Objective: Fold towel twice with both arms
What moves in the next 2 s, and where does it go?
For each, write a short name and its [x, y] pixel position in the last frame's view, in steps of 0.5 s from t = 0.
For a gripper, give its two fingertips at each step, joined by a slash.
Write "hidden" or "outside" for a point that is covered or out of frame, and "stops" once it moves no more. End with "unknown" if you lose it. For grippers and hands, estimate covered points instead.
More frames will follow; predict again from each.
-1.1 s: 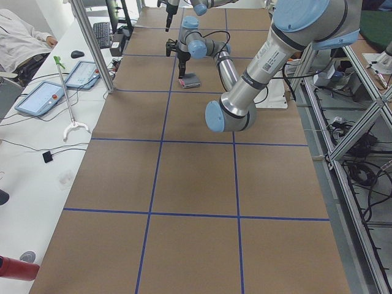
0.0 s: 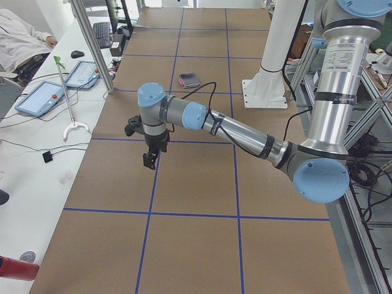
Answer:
robot's left gripper: [153, 171]/[164, 155] [163, 208]/[171, 187] [170, 221]/[176, 198] stops
robot's right gripper: [180, 2]/outside outside outside stops

